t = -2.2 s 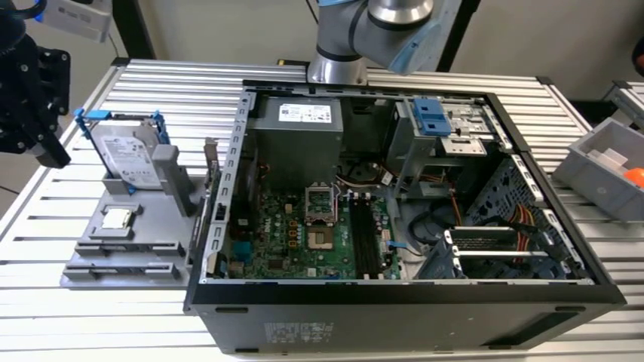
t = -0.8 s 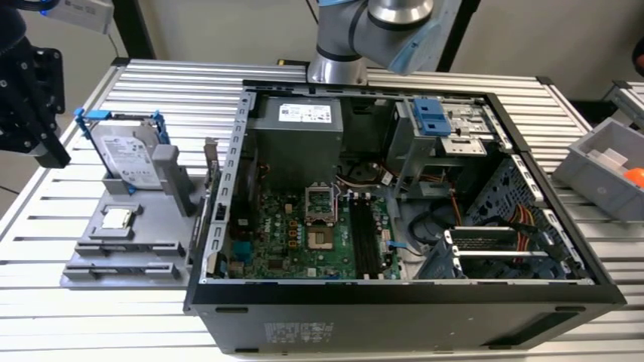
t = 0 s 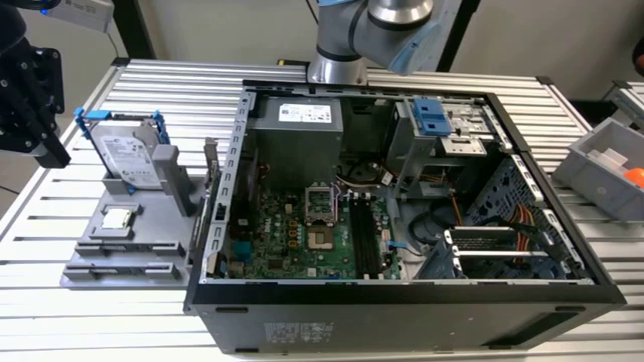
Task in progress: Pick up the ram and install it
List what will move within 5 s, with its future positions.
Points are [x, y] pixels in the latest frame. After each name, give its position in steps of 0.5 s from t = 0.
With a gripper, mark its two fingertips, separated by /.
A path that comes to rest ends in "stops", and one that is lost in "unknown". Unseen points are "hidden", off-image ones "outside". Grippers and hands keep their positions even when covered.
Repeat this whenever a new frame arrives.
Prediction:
gripper: [58, 162]/[58, 162] [58, 163]/[58, 163] [58, 163]/[58, 163] [68, 134]/[35, 181] [71, 125]/[27, 187] [71, 125]/[27, 187] [71, 125]/[27, 187] [72, 125]/[27, 188] [73, 128]/[30, 190] [76, 131]/[33, 193] [77, 134]/[35, 196]

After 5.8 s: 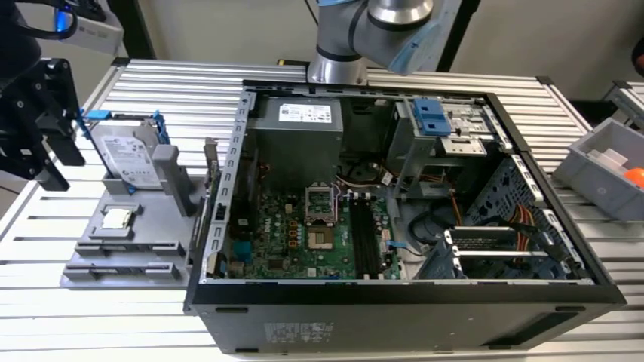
gripper: [80, 139]/[39, 201] [82, 141]/[41, 203] [83, 144]/[43, 205] [85, 146]/[45, 207] [86, 148]/[47, 209] [86, 148]/[47, 210] [87, 150]/[48, 211] [89, 152]/[51, 214] [91, 155]/[53, 216] [92, 158]/[56, 219] [94, 161]/[58, 221]

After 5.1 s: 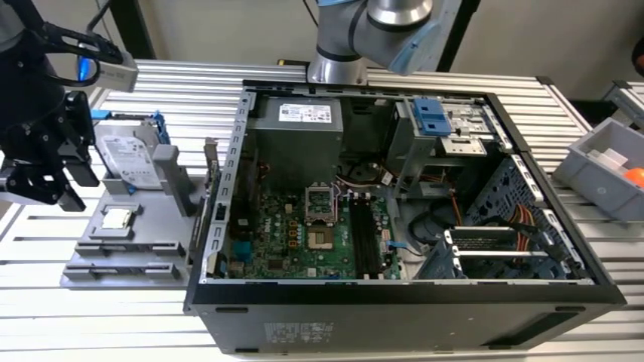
gripper: [94, 161]/[59, 222] [96, 164]/[61, 224] [97, 166]/[63, 226] [99, 168]/[65, 228] [100, 171]/[67, 231] [101, 172]/[69, 232] [103, 175]/[70, 234] [104, 176]/[72, 236] [104, 178]/[73, 237] [103, 181]/[73, 241] [103, 183]/[73, 244]

